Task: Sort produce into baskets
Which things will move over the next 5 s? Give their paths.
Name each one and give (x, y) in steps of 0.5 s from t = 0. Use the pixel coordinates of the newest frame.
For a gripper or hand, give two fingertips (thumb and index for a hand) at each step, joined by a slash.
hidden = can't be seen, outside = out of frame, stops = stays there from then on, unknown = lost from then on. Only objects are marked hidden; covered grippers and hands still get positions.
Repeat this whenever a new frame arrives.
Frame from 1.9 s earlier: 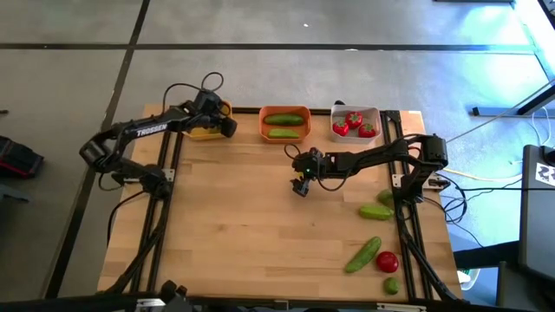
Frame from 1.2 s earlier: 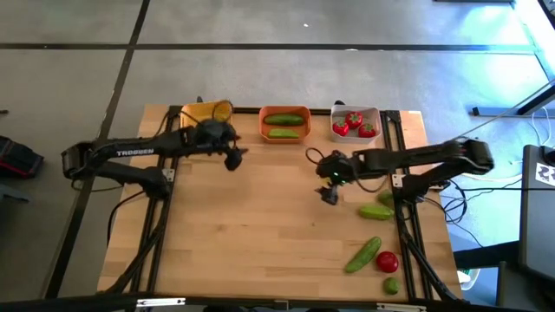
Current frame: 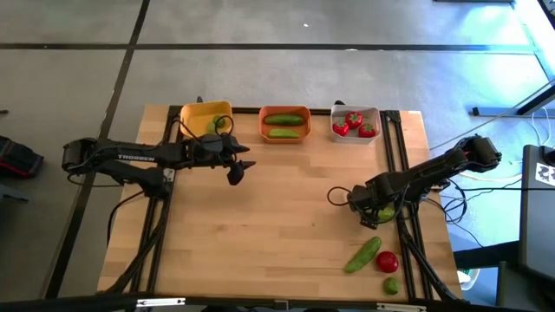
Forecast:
short light green cucumber: (376, 212) (378, 213) (352, 196) (321, 163) (298, 130) (292, 124) stops
hand on the right: outside outside outside outside outside outside (306, 310)/(322, 296) (304, 310)/(322, 294) (296, 306)/(317, 294) (290, 293)/(318, 293) outside
robot's right gripper: (369, 218)/(375, 201) (370, 215)/(372, 207) (347, 201)/(349, 194) (315, 166)/(317, 158) (293, 132)/(296, 125) (286, 124)/(290, 117) (290, 128)/(293, 122) (289, 131)/(294, 120) (284, 127)/(289, 115) (288, 124)/(293, 116) (289, 122)/(294, 113)

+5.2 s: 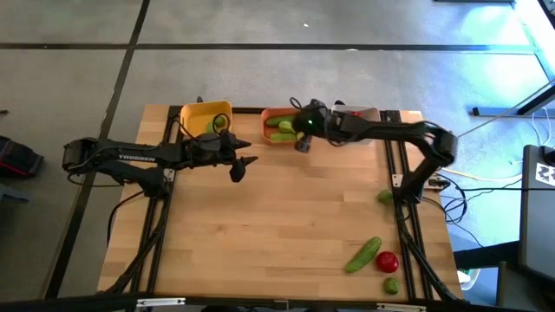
long green cucumber: (363, 255) (363, 255) (363, 255) (363, 255) (363, 255) (364, 255) (362, 254) (349, 242) (323, 230) (308, 183) (294, 141)
robot's left gripper: (251, 145)/(257, 158) (251, 146)/(257, 158) (251, 146)/(256, 159) (249, 148)/(254, 161) (250, 147)/(255, 160) (250, 147)/(255, 160) (249, 148)/(255, 160) (249, 148)/(255, 160) (252, 152)/(257, 165) (258, 162)/(260, 177) (258, 159)/(261, 174)
robot's right gripper: (295, 127)/(299, 118) (323, 181)/(324, 171) (339, 215)/(339, 204) (347, 235)/(348, 220) (365, 255)/(362, 236) (371, 262)/(367, 244) (367, 260)/(365, 243) (357, 246)/(359, 237) (330, 235)/(331, 226) (304, 190)/(305, 181) (298, 143)/(301, 134)

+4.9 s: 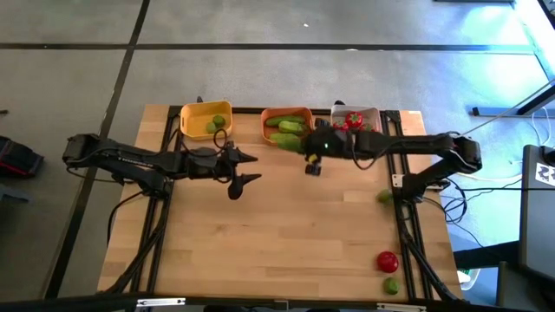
long green cucumber: (295, 146) (290, 127) (291, 131) (290, 133) stops
robot's right gripper: (299, 150)/(301, 141) (291, 133)/(294, 125) (292, 136)/(294, 129) (292, 137)/(295, 126) (292, 132)/(296, 119) (296, 147)/(298, 132) (314, 189)/(314, 174) (347, 201)/(349, 186) (368, 199)/(370, 183) (381, 202)/(381, 187) (380, 203)/(380, 188)

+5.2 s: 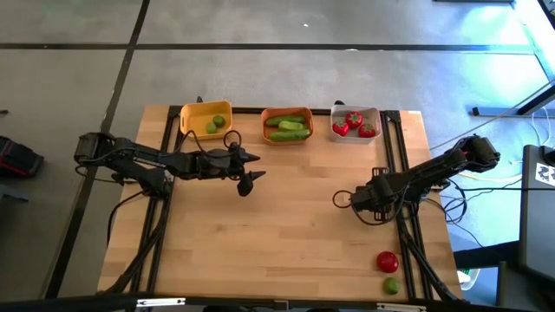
green lime: hidden hidden hidden hidden hidden (296, 174) (291, 175) (284, 176) (276, 177) (273, 177) (271, 177)
robot's left gripper: (260, 159)/(265, 172) (260, 159)/(265, 172) (260, 159)/(265, 172) (260, 159)/(265, 173) (262, 161)/(267, 174) (267, 166)/(269, 180) (268, 169)/(270, 182) stops
robot's right gripper: (380, 203)/(380, 188) (384, 205)/(383, 190) (387, 199)/(387, 188) (363, 194)/(363, 185) (316, 187)/(317, 177) (295, 179)/(297, 169) (290, 178)/(292, 168) (280, 185)/(281, 175) (273, 182)/(275, 172) (269, 183)/(271, 172) (267, 183)/(269, 172)

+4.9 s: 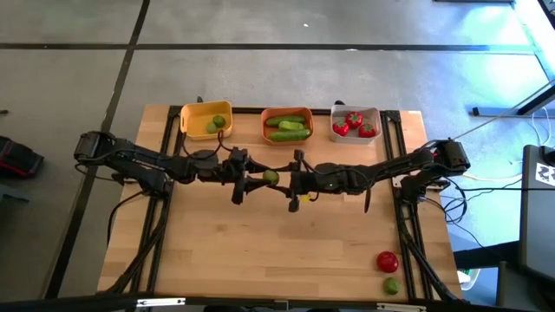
green lime: (271, 178) (272, 176) (268, 171) (250, 151) (231, 132) (215, 116) hidden hidden hidden (201, 125) (201, 125)
robot's left gripper: (271, 171)/(271, 182) (271, 171)/(271, 181) (270, 169)/(271, 178) (260, 156)/(263, 164) (228, 128)/(235, 134) (209, 112)/(219, 116) (203, 114)/(213, 117) (201, 115)/(214, 119) (209, 111)/(222, 117) (232, 132)/(240, 142) (242, 146)/(247, 158)
robot's right gripper: (267, 183)/(269, 172) (267, 184)/(269, 170) (281, 182)/(284, 165) (297, 196)/(300, 181) (299, 201)/(303, 187) (298, 201)/(302, 187) (298, 201)/(301, 186) (298, 200)/(301, 186) (297, 200)/(301, 186) (309, 211)/(311, 196) (330, 233)/(331, 218)

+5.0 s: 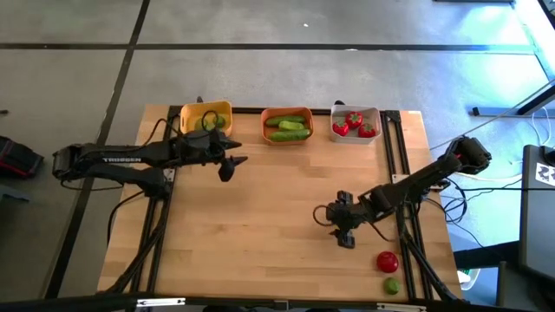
red tomato: (388, 262) (388, 262) (388, 262) hidden hidden hidden hidden hidden (304, 195) (256, 209) (207, 223)
robot's left gripper: (242, 146)/(247, 158) (242, 146)/(247, 158) (242, 146)/(247, 157) (242, 145)/(247, 157) (242, 145)/(247, 157) (241, 146)/(247, 157) (241, 146)/(247, 157) (243, 150)/(248, 163) (251, 158)/(255, 172) (258, 165)/(260, 179) (238, 186)/(239, 200)
robot's right gripper: (330, 233)/(331, 218) (359, 252)/(361, 237) (377, 261)/(381, 246) (389, 268)/(395, 253) (388, 267)/(393, 252) (388, 262)/(390, 253) (364, 249)/(366, 239) (338, 217)/(340, 207) (314, 196)/(316, 186) (300, 184)/(302, 176) (298, 182)/(300, 173)

